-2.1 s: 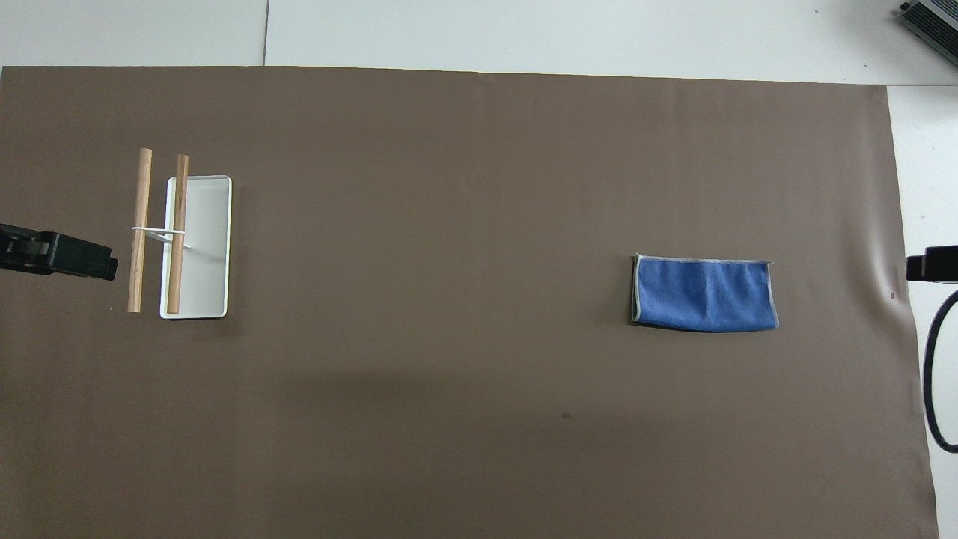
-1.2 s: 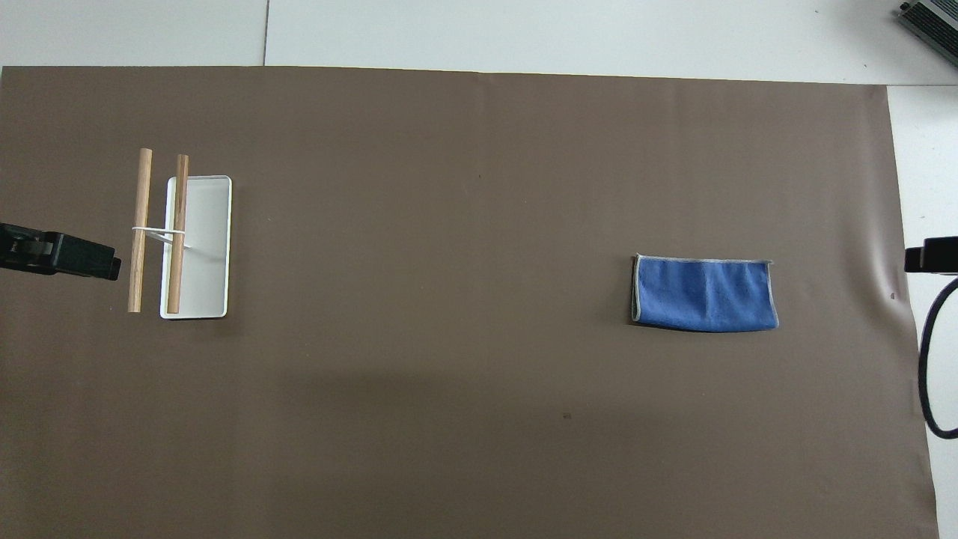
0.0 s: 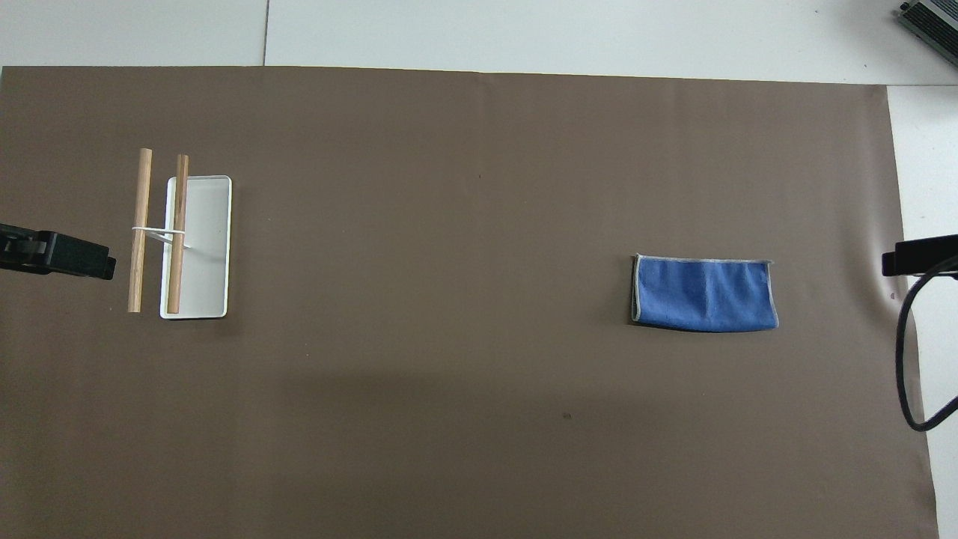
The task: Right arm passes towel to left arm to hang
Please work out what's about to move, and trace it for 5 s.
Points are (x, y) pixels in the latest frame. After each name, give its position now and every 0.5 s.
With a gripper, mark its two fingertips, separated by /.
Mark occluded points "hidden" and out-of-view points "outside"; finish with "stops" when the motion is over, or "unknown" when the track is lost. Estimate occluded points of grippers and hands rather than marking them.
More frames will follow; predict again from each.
robot's left gripper: (108, 272)/(21, 264) (109, 272)/(23, 264) (108, 272)/(20, 263) (109, 280)/(22, 271) (110, 281)/(23, 273) (89, 287)/(2, 282) (92, 288)/(6, 282) (91, 285)/(4, 280) (96, 283)/(9, 279) (98, 255)/(10, 249) (116, 246)/(28, 238)
robot's right gripper: outside/(892, 264) outside/(892, 268) outside/(879, 272) (955, 264)/(868, 259) (949, 258)/(863, 251) (942, 257)/(857, 250) (863, 250)/(791, 245) (786, 265)/(727, 264) (741, 289)/(688, 291) (729, 301)/(679, 302) (716, 301)/(687, 302)

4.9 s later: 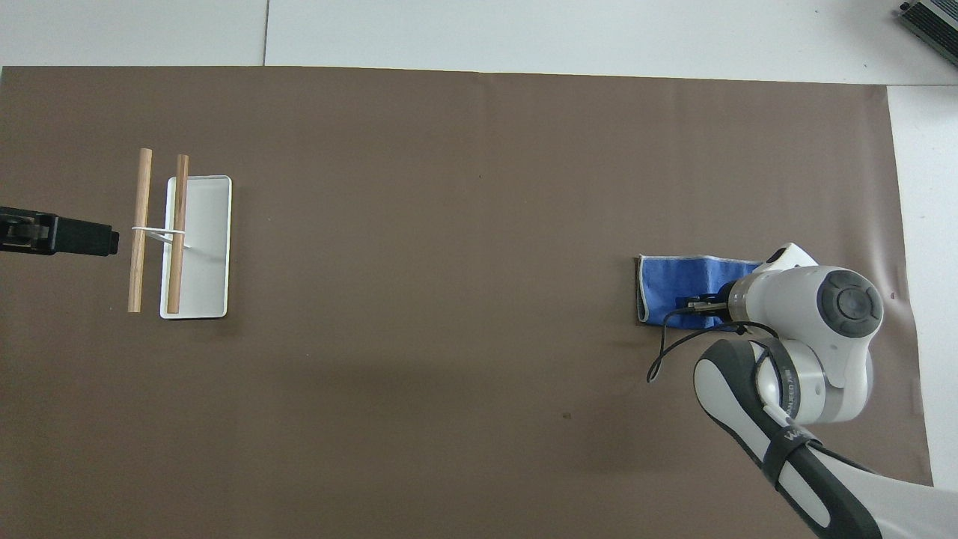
blue towel: (704, 292) (702, 290) (693, 282) (647, 244) (595, 202) (560, 197) (491, 182) (466, 182) (463, 181) (467, 182) (471, 183)
robot's left gripper: (112, 246)/(24, 238) (116, 245)/(28, 237) (127, 244)/(40, 234) (121, 243)/(32, 233) (160, 227)/(83, 221) (247, 196)/(186, 211) (331, 198)/(281, 231) (399, 170)/(361, 223) (435, 162)/(411, 222) (442, 174)/(435, 196) (439, 182)/(439, 184)
robot's right gripper: (721, 302)/(682, 304) (699, 300)/(696, 300) (696, 280)/(693, 280) (657, 252)/(654, 252) (605, 212)/(603, 211) (545, 199)/(543, 198) (506, 186)/(505, 184) (474, 189)/(473, 186) stops

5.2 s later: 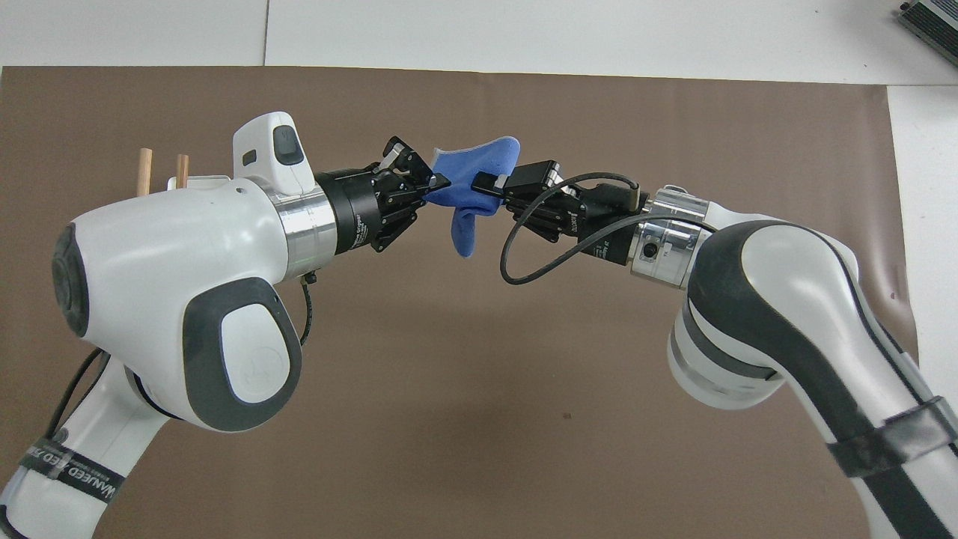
blue towel: (472, 183) (468, 204) (455, 208) (440, 190) (420, 173) (362, 133) (328, 122) (321, 121) (270, 163) (217, 168) (187, 190)
robot's left gripper: (445, 183)/(445, 185) (448, 182)/(448, 183) (444, 172)/(444, 174) (427, 159)/(427, 161) (388, 130)/(388, 132) (332, 94)/(333, 95) (298, 84)/(298, 86) (274, 89)/(274, 91) (226, 124)/(226, 126) (164, 144)/(164, 146) (107, 155)/(107, 156)
robot's right gripper: (479, 187)/(476, 181) (524, 198)/(500, 169) (583, 195)/(539, 181) (658, 196)/(601, 197) (729, 213)/(661, 215) (837, 228)/(759, 222) (932, 247)/(849, 232) (946, 256)/(860, 243) (931, 257)/(845, 246) (926, 259)/(840, 250) (922, 264)/(837, 255)

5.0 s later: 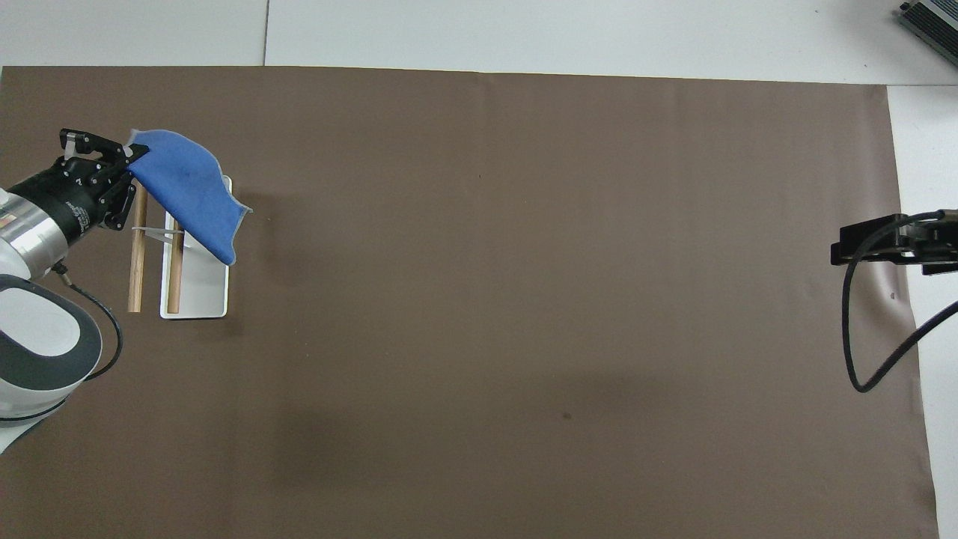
blue towel: (190, 190) (156, 193) (144, 202) (145, 201) (162, 202) (172, 202) stops
robot's left gripper: (115, 154)/(116, 155) (77, 160)/(78, 162) (56, 177)/(57, 178) (55, 174)/(75, 201) (0, 179)/(35, 215) outside/(40, 214) (95, 118)/(113, 185) (128, 121)/(93, 178) (128, 138)/(55, 166) (133, 181)/(50, 190) (123, 255)/(39, 242)
robot's right gripper: (922, 264)/(836, 255) (931, 265)/(845, 255) (934, 267)/(849, 256) (955, 270)/(866, 258) (931, 272)/(846, 262) (923, 272)/(839, 262) stops

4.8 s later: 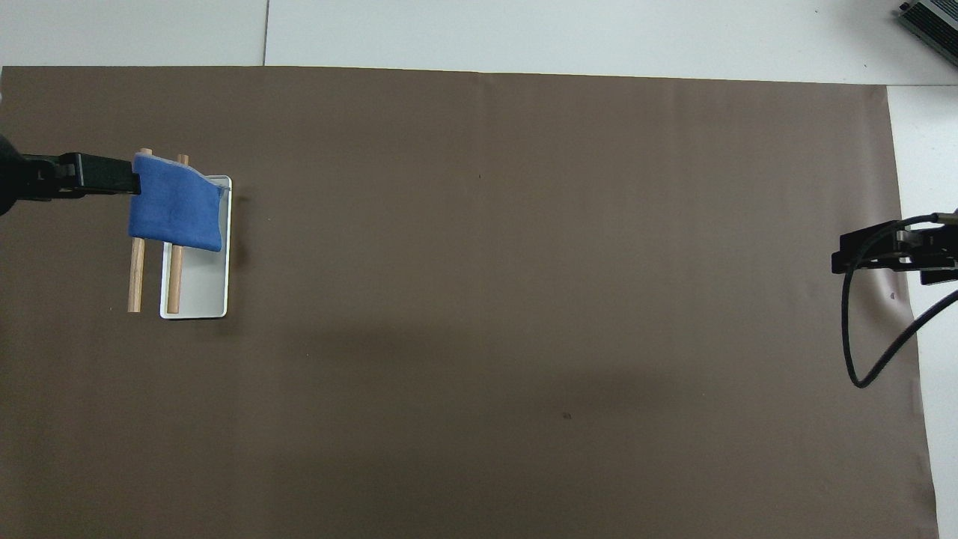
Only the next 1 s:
robot's left gripper: (134, 235)/(51, 228) (116, 264)/(31, 249) (113, 260)/(26, 248)

